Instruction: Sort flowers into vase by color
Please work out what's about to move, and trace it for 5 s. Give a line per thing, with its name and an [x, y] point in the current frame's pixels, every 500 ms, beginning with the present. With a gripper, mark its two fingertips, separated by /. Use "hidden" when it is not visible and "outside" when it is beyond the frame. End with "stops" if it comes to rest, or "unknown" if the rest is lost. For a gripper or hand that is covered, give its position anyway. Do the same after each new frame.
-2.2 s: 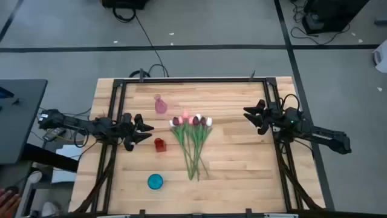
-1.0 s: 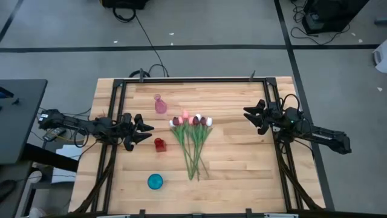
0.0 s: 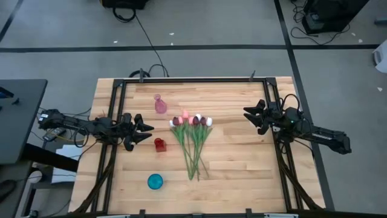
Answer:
robot's left gripper: [154, 129]/[152, 135] [154, 129]/[152, 135] [150, 119]/[149, 125] [150, 116]/[149, 122] [154, 120]/[154, 127] [161, 125]/[161, 132] [161, 126]/[160, 133] [161, 130]/[160, 137] [156, 124]/[157, 131] [156, 126]/[157, 133] [155, 129]/[155, 136]
robot's right gripper: [243, 114]/[243, 108] [243, 114]/[243, 108] [243, 114]/[243, 108] [249, 108]/[248, 103] [240, 115]/[239, 111] [217, 131]/[219, 127] [197, 145]/[200, 140] [182, 151]/[185, 145] [180, 150]/[182, 144] [181, 146]/[182, 144] [185, 145]/[185, 144]

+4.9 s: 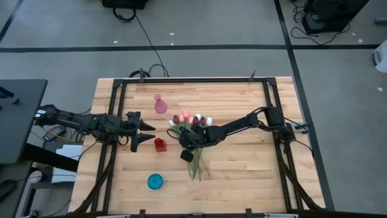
dark red tulip: [198, 139] [198, 139] [198, 139] [198, 139] [199, 138] [200, 132] [192, 117] [176, 104] [160, 92] [158, 82] [156, 73]
dark red tulip: [199, 140] [199, 140] [199, 140] [199, 139] [193, 140] [186, 142] stops
robot's left gripper: [155, 129]/[155, 136] [155, 129]/[155, 136] [155, 129]/[155, 136] [155, 128]/[155, 135] [154, 129]/[155, 135] [154, 128]/[155, 134] [153, 128]/[153, 135] [149, 117]/[151, 124] [146, 115]/[148, 122] [144, 112]/[147, 119] [144, 112]/[147, 119]
robot's right gripper: [184, 145]/[184, 145] [196, 146]/[198, 143] [199, 148]/[202, 144] [198, 149]/[203, 145] [201, 145]/[202, 144] [211, 138]/[211, 138] [184, 126]/[184, 126] [166, 111]/[166, 111] [159, 95]/[159, 95] [154, 80]/[154, 80] [155, 76]/[155, 76]

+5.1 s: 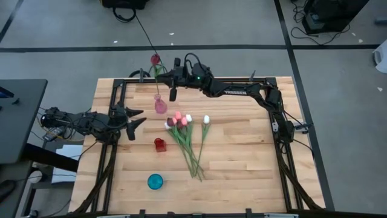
dark red tulip: [156, 71] [158, 79] [159, 88] [160, 94] stops
dark red tulip: [186, 142] [186, 142] [186, 142] [186, 142] [186, 142] [186, 142] [186, 142] [186, 142] [186, 142] [181, 138] [173, 130]
robot's left gripper: [144, 111]/[146, 118] [143, 111]/[146, 117] [143, 111]/[146, 117] [144, 112]/[147, 118] [146, 116]/[147, 122] [147, 120]/[148, 126] [152, 127]/[153, 133] stops
robot's right gripper: [155, 76]/[155, 76] [155, 80]/[155, 79] [159, 92]/[160, 87] [169, 103]/[171, 94] [179, 115]/[182, 105] [186, 143]/[189, 136] [186, 149]/[190, 144] [187, 151]/[190, 145] [189, 152]/[191, 147] [193, 147]/[193, 147] [194, 133]/[195, 132]

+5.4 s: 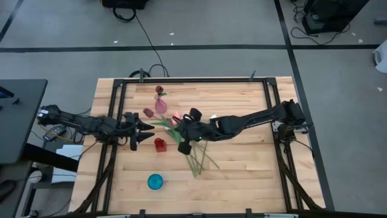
dark red tulip: [167, 124] [158, 122] [158, 125] [164, 130] [168, 132] [171, 133] [173, 133] [173, 128] [175, 118] [177, 94] [179, 70]
robot's left gripper: [155, 128]/[155, 134] [162, 128]/[161, 135] [161, 125]/[161, 132] [161, 125]/[161, 130] [165, 128]/[165, 129] [174, 126]/[174, 128] [174, 126]/[174, 130] [167, 123]/[168, 132] [160, 126]/[161, 134] [159, 131]/[159, 139] [159, 129]/[161, 137]
robot's right gripper: [175, 130]/[175, 130] [165, 127]/[166, 126] [167, 132]/[167, 131] [169, 141]/[171, 136] [168, 142]/[170, 132] [168, 144]/[169, 135] [169, 138]/[169, 137] [172, 134]/[172, 133] [173, 125]/[173, 124] [174, 102]/[174, 101] [174, 78]/[174, 77]

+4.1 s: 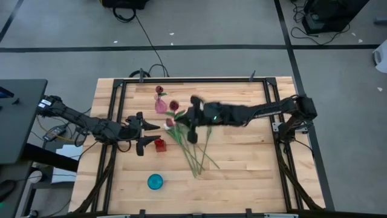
dark red tulip: [175, 116] [178, 88] [179, 69] [174, 66] [167, 70] [164, 75] [163, 81] [161, 88] [162, 87] stops
robot's left gripper: [160, 127]/[161, 136] [158, 131]/[159, 140] [158, 130]/[160, 139] [156, 131]/[158, 139] [155, 132]/[156, 140] [154, 131]/[155, 139] [154, 129]/[155, 137] [153, 129]/[155, 136] [152, 127]/[154, 136] [152, 128]/[153, 136] [151, 129]/[151, 137]
robot's right gripper: [174, 120]/[174, 119] [174, 95]/[174, 94] [173, 76]/[173, 76] [171, 73]/[171, 72] [161, 77]/[161, 76] [160, 83]/[160, 82] [157, 86]/[157, 85] [159, 95]/[159, 91] [172, 94]/[173, 88] [184, 98]/[186, 92] [197, 107]/[200, 102]

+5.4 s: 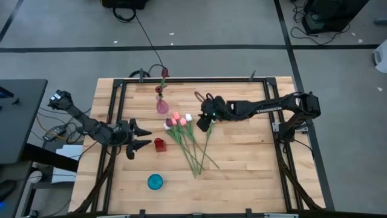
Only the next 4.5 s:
pink tulip: [188, 137] [188, 137] [188, 137] [189, 136] [190, 133] [161, 139] [152, 134] [150, 132] stops
dark red tulip: [180, 139] [180, 139] [180, 139] [180, 139] [173, 148] stops
robot's left gripper: [152, 134]/[152, 141] [153, 136]/[154, 143] [155, 138]/[156, 145] [155, 138]/[156, 145] [155, 138]/[155, 146] [155, 143]/[155, 150] [153, 141]/[154, 149] [155, 139]/[157, 146] stops
robot's right gripper: [198, 116]/[202, 111] [191, 138]/[195, 132] [194, 143]/[197, 138] [198, 144]/[199, 142] [197, 138]/[197, 137] [162, 146]/[162, 145] [152, 139]/[152, 138] [150, 137]/[149, 136] [149, 133]/[149, 132] [149, 134]/[149, 133]

